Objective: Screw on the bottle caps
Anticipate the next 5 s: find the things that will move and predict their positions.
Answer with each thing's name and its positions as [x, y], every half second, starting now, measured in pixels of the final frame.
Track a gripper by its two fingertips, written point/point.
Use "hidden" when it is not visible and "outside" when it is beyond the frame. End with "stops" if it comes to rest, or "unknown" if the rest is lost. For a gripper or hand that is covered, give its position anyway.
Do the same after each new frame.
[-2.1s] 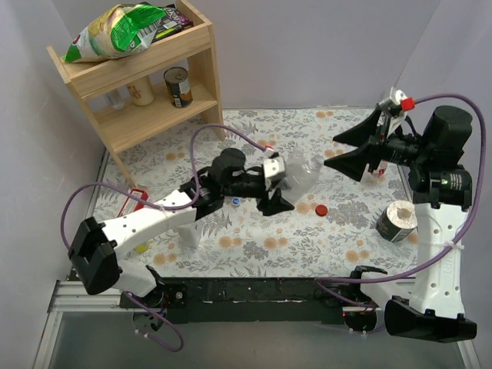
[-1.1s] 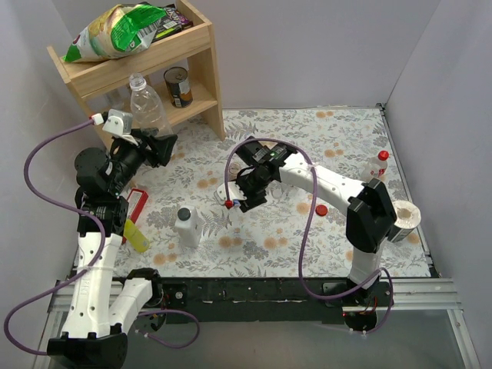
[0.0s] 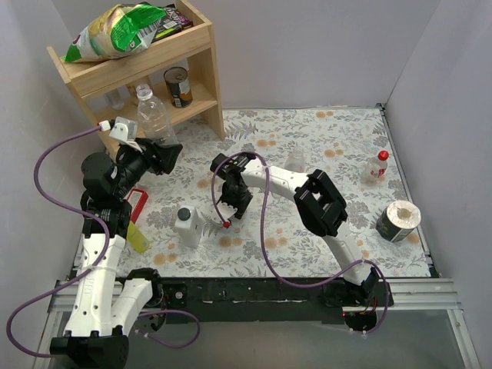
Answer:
large clear plastic bottle: [157, 123] [159, 124] [160, 123] [163, 123] [164, 122] [170, 126] [209, 153] [240, 213] [248, 223] stops
blue bottle cap: hidden hidden hidden hidden hidden hidden [264, 178] [272, 191] [268, 204] [263, 208] [261, 209]
robot's left gripper: [165, 139]/[180, 143] [167, 140]/[181, 144] [169, 139]/[183, 143] [172, 140]/[185, 144] [172, 140]/[186, 144] [173, 139]/[186, 143] [214, 168]/[220, 180] [241, 224]/[242, 239] [249, 225]/[251, 242] stops
robot's right gripper: [242, 207]/[231, 202] [242, 204]/[235, 201] [254, 221]/[247, 217] [257, 241]/[253, 234] [257, 244]/[253, 234] [257, 240]/[254, 234] [261, 185]/[261, 175] [273, 198]/[271, 188] [268, 212]/[264, 203] [263, 215]/[259, 206] [263, 215]/[259, 205]

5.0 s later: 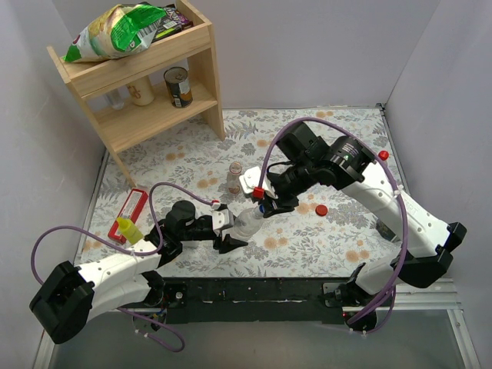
large clear plastic bottle: [247, 224] [246, 224] [246, 225] [244, 222] [241, 214] [240, 213] [240, 213] [243, 216] [248, 217] [248, 215] [248, 212]
blue bottle cap: [261, 209] [261, 210] [261, 210] [258, 208] hidden hidden hidden [252, 198] [261, 198] [260, 196] [260, 192]
robot's left gripper: [246, 226]/[248, 243] [245, 227]/[247, 243] [244, 226]/[246, 242] [241, 223]/[246, 238] [235, 216]/[242, 230] [233, 217]/[240, 231] [236, 218]/[243, 232] [240, 223]/[245, 237] [246, 226]/[250, 240] [246, 224]/[250, 237] [244, 221]/[249, 234]
robot's right gripper: [263, 215]/[259, 205] [262, 214]/[258, 205] [262, 221]/[257, 212] [256, 214]/[254, 205] [252, 206]/[252, 198] [250, 203]/[251, 195] [253, 210]/[255, 197] [262, 203]/[264, 178] [259, 215]/[249, 187] [262, 217]/[253, 192] [265, 214]/[259, 191]

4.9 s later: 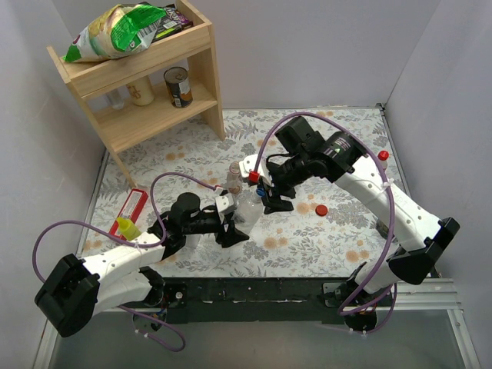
large clear plastic bottle: [248, 212] [248, 212] [248, 215] [249, 213] [247, 209] [248, 212] [248, 208] [242, 200] [247, 204] [247, 202] [243, 200]
blue bottle cap: [260, 192] [263, 193] [266, 197] [265, 194] [263, 190] [265, 193] [264, 188] hidden [262, 184] [262, 181] [258, 179]
robot's left gripper: [244, 221]/[249, 235] [244, 221]/[249, 234] [243, 223]/[246, 237] [244, 221]/[248, 235] [245, 217]/[249, 230] [244, 223]/[246, 237] [244, 219]/[248, 233] [240, 211]/[245, 222] [241, 217]/[244, 230] [241, 214]/[245, 227] [239, 212]/[243, 225]
robot's right gripper: [264, 213]/[258, 190] [275, 220]/[272, 199] [274, 206]/[269, 181] [266, 217]/[258, 193] [272, 217]/[268, 190] [264, 200]/[260, 169] [267, 214]/[260, 186] [275, 218]/[271, 191] [264, 199]/[262, 169] [263, 206]/[258, 178] [275, 207]/[273, 182]

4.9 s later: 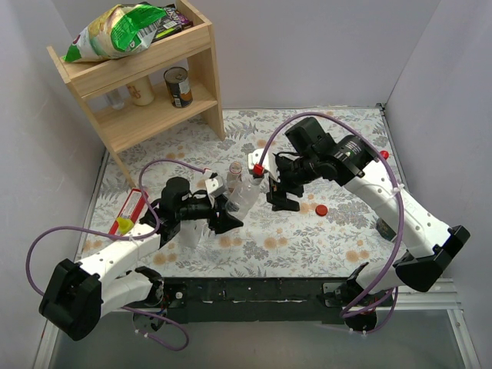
large clear plastic bottle: [243, 199] [246, 209] [245, 209] [245, 209] [242, 199] [241, 194] [242, 194] [241, 193] [240, 168] [246, 183] [250, 194]
blue bottle cap: [258, 177] [265, 197] hidden hidden hidden [259, 177] [260, 176] [258, 173] hidden hidden [268, 174]
robot's left gripper: [239, 210]/[244, 223] [235, 216]/[237, 231] [236, 215]/[237, 230] [235, 215]/[236, 230] [229, 204]/[235, 218] [231, 202]/[237, 217] [233, 202]/[238, 217] [233, 203]/[238, 218] [228, 181]/[239, 193] [239, 197]/[245, 212] [243, 206]/[246, 220]
robot's right gripper: [272, 208]/[271, 182] [281, 206]/[274, 181] [270, 212]/[261, 191] [265, 206]/[260, 197] [257, 186]/[256, 179] [266, 192]/[263, 170] [261, 187]/[260, 167] [257, 180]/[256, 172] [252, 151]/[256, 146] [274, 161]/[274, 142] [270, 178]/[266, 159]

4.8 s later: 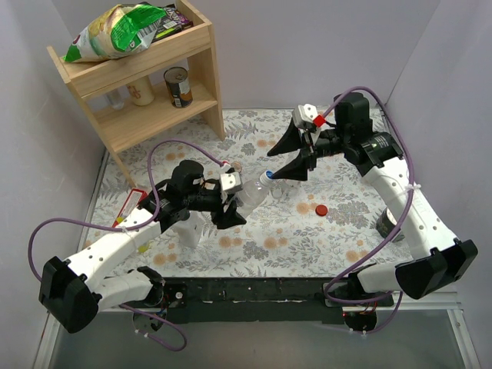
large clear plastic bottle: [251, 195] [250, 193] [248, 187] [248, 179] [248, 179] [249, 181] [257, 158] [293, 114] [343, 124] [349, 160] [344, 165]
blue bottle cap: [268, 175] [267, 172] [264, 166] [261, 158] [260, 156] [261, 157] [274, 132] [314, 87] [347, 68] hidden hidden
robot's left gripper: [243, 206]/[246, 220] [243, 205]/[246, 219] [241, 200]/[247, 214] [236, 189]/[246, 201] [239, 191]/[248, 204] [241, 195]/[250, 207] [238, 188]/[254, 211] [237, 182]/[254, 205] [240, 189]/[254, 213] stops
robot's right gripper: [270, 175]/[267, 154] [268, 178]/[265, 167] [263, 172]/[262, 165] [259, 162]/[261, 156] [258, 160]/[259, 154] [256, 164]/[258, 157] [257, 161]/[257, 154] [311, 75]/[318, 66] [365, 110]/[373, 108] [351, 142]/[358, 139] [348, 145]/[355, 141]

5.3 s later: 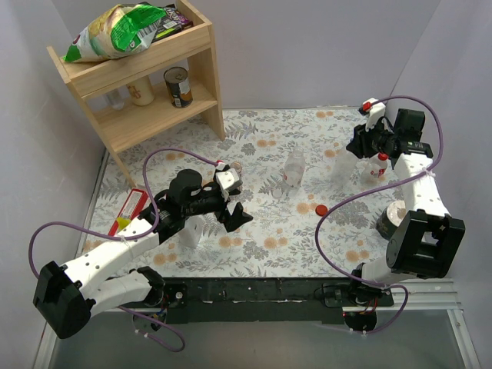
clear bottle with red label: [294, 168] [294, 168] [294, 168] [294, 168] [294, 168] [293, 169] [292, 168] [288, 161] [283, 168] [282, 172] [281, 172]
robot's left gripper: [240, 193]/[253, 217] [240, 193]/[253, 217] [240, 193]/[253, 217] [241, 193]/[254, 218] [234, 188]/[248, 211] [222, 178]/[239, 199] [225, 179]/[240, 202] [250, 179]/[260, 205] [263, 174]/[275, 198] [273, 176]/[282, 200] [276, 182]/[282, 200]
robot's right gripper: [349, 146]/[355, 142] [349, 147]/[357, 142] [348, 148]/[359, 141] [346, 146]/[366, 136] [305, 140]/[317, 121] [287, 163]/[296, 147] [286, 163]/[291, 155] [287, 150]/[291, 140] [284, 157]/[287, 148] [284, 159]/[287, 149] [282, 161]/[284, 152]

